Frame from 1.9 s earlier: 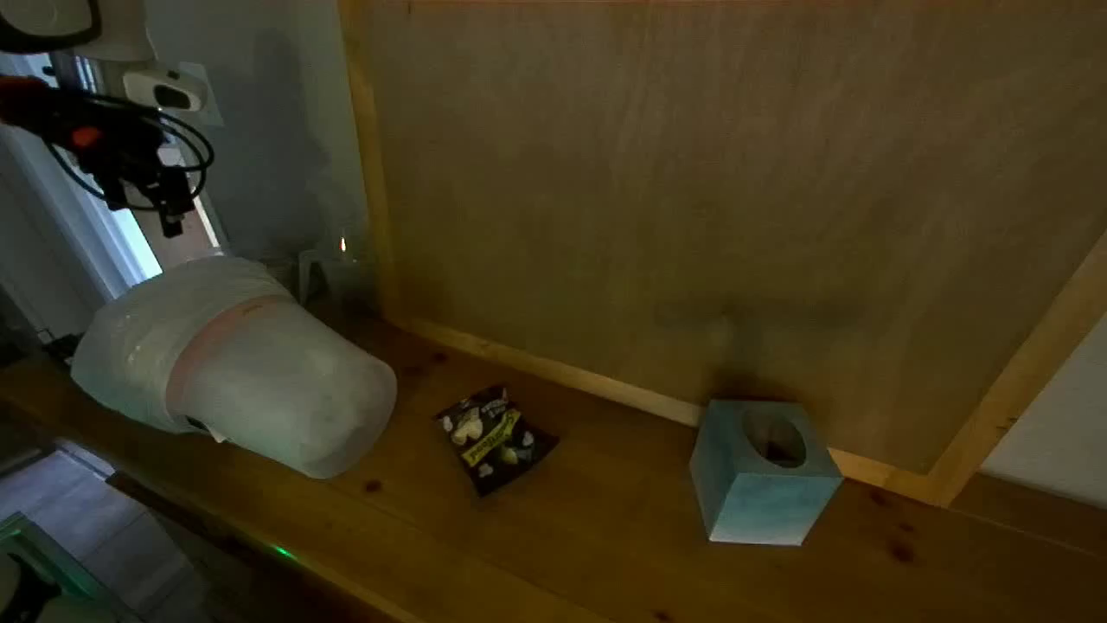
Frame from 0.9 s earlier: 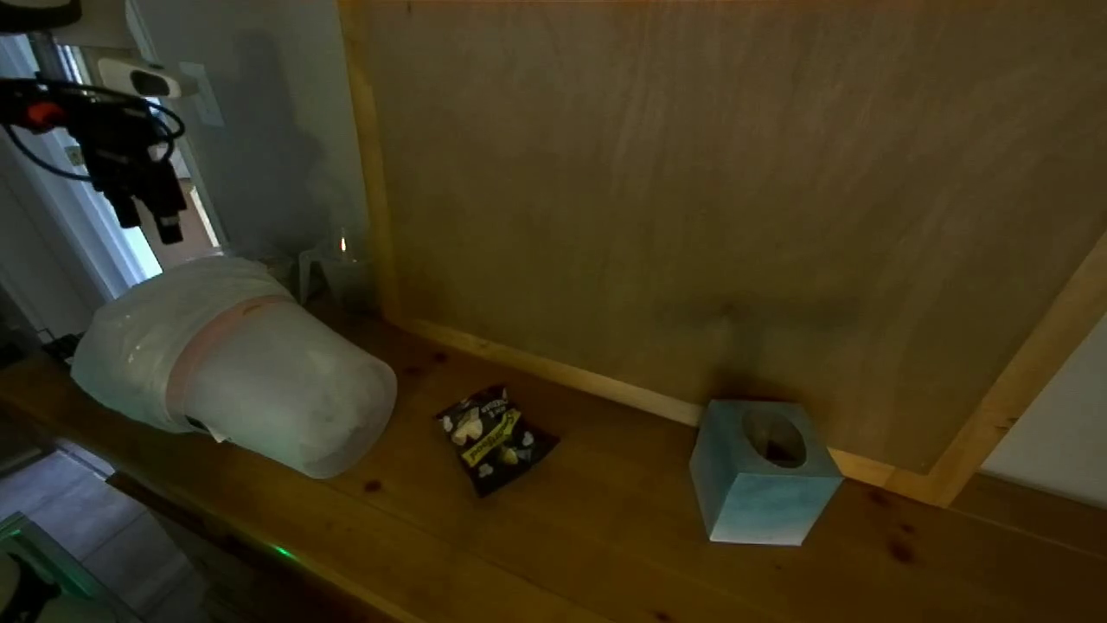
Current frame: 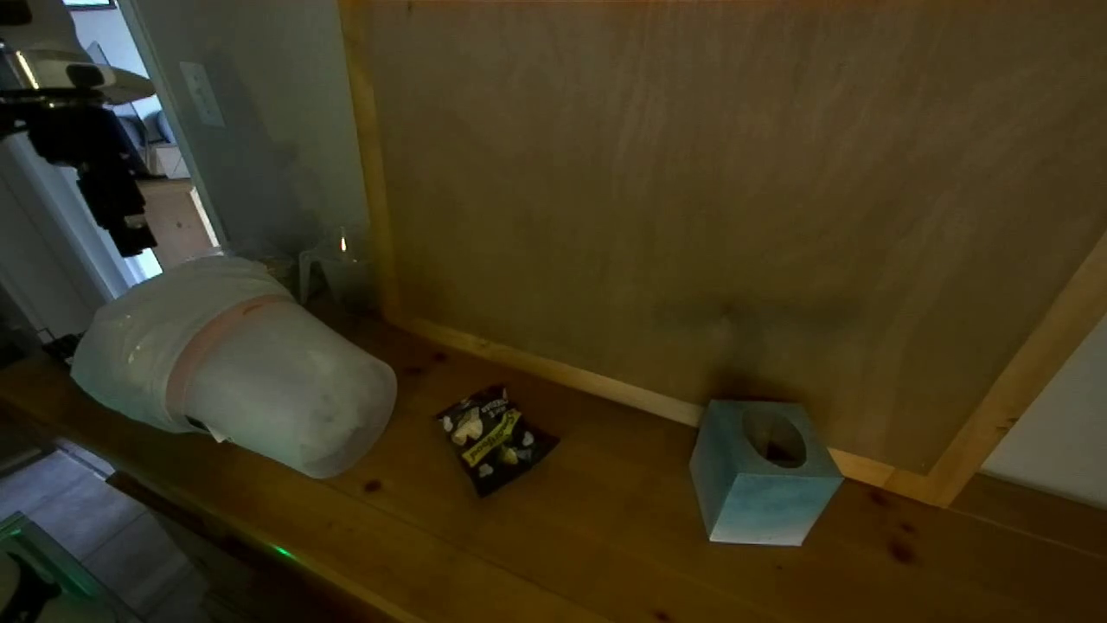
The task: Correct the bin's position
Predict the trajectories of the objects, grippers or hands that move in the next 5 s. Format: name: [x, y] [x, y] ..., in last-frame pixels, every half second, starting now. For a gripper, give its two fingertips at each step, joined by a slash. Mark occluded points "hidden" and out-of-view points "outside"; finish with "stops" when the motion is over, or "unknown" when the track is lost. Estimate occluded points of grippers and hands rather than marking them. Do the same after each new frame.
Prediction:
translucent bin with white liner: [235, 367] [235, 367] [235, 367] [236, 367] [244, 369] [266, 371] stops
gripper: [149, 246]/[138, 253] [162, 254]/[148, 262] [176, 276]/[159, 284] [182, 293]/[172, 298] [183, 290]/[178, 293] [193, 284]/[192, 284] [195, 285]/[195, 285] [197, 283]/[187, 287] [202, 266]/[186, 288] [208, 284]/[191, 309] [222, 298]/[211, 315]

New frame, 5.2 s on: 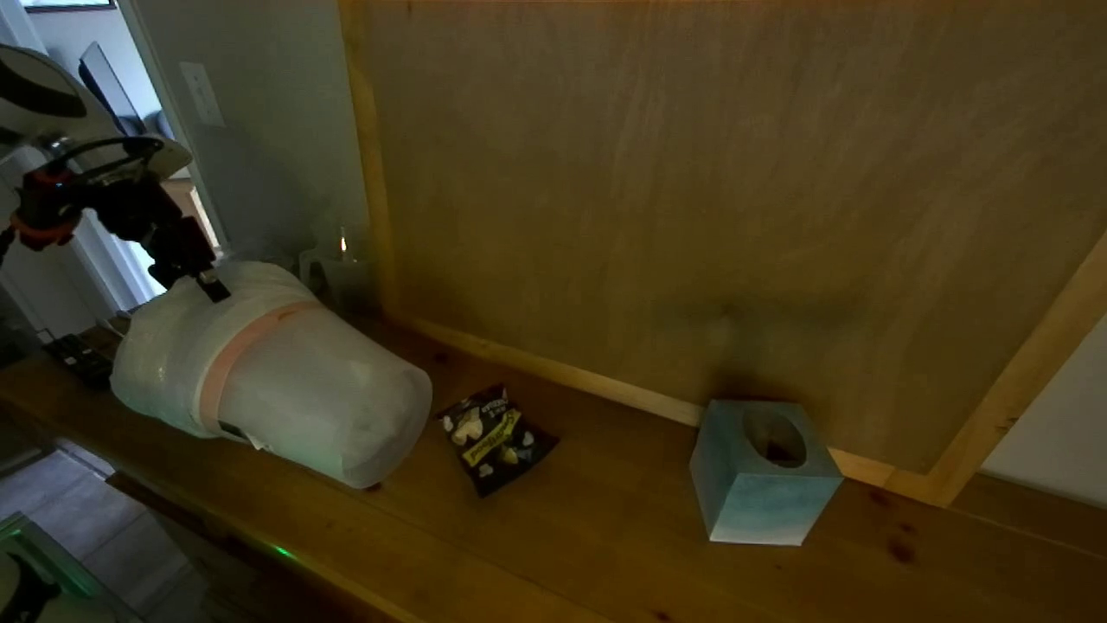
translucent bin with white liner: [270, 372] [273, 359] [259, 345] [238, 325] [225, 308] [210, 291] [206, 255] [226, 253] [224, 256] [224, 281] [228, 314]
gripper: [225, 296]/[218, 307] [239, 276]/[236, 280] [233, 259]/[229, 262] [216, 240]/[211, 241] [205, 231]/[200, 230] [196, 226]/[193, 222] [163, 237]/[161, 228] [146, 263]/[146, 252] [123, 261]/[125, 249] [95, 254]/[98, 241] [113, 288]/[118, 276]

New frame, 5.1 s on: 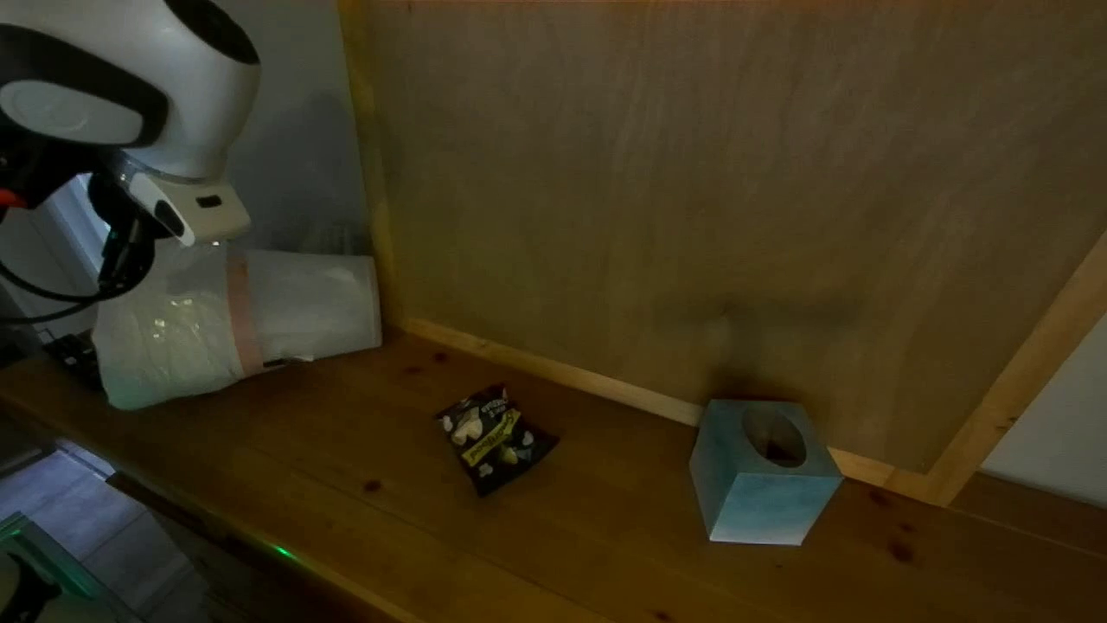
translucent bin with white liner: [228, 318] [227, 322] [227, 322] [227, 322] [227, 322] [227, 322] [227, 322] [227, 322] [228, 321] [230, 316] [220, 296]
gripper: [114, 292]/[119, 280] [117, 314]/[125, 295] [94, 303]/[97, 265] [52, 284]/[37, 261] [89, 273]/[64, 277] [114, 266]/[86, 278] [116, 273]/[90, 294] [116, 267]/[90, 287] [148, 255]/[123, 274] [173, 268]/[162, 278] [154, 275]/[150, 278]

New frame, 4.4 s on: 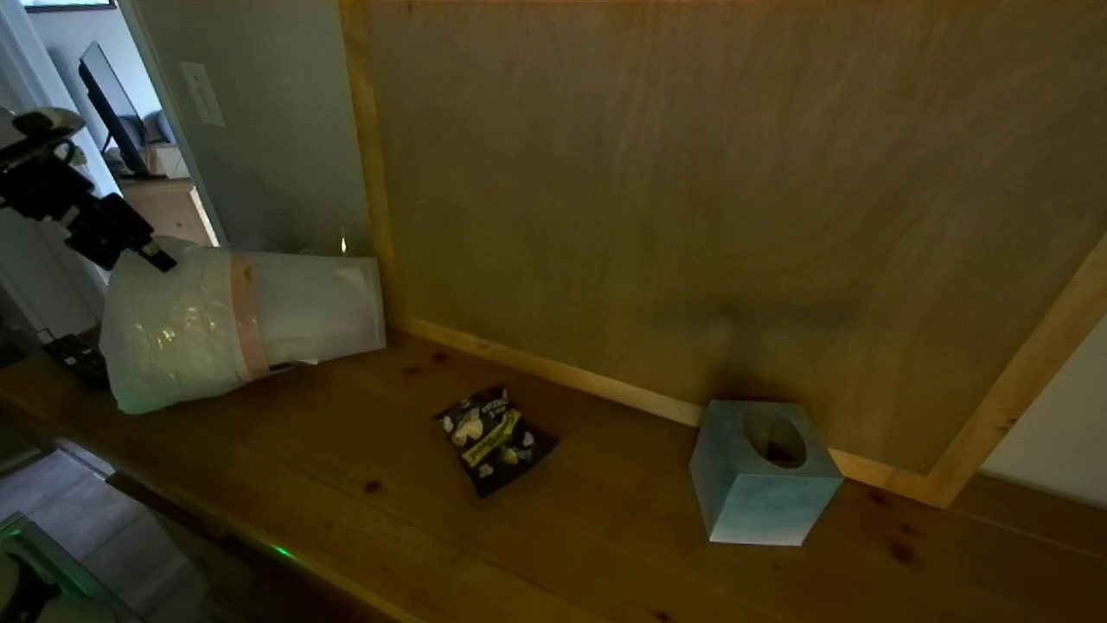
translucent bin with white liner: [232, 320] [222, 300] [212, 281] [199, 263] [178, 258] [172, 260] [167, 266] [174, 275] [190, 277] stops
gripper: [171, 264]/[157, 277] [161, 275]/[156, 279] [149, 261]/[147, 261] [147, 238]/[147, 237] [111, 232]/[112, 230] [97, 240]/[99, 237] [102, 241]/[104, 237] [101, 251]/[109, 239] [64, 232]/[87, 198] outside outside/[2, 83]

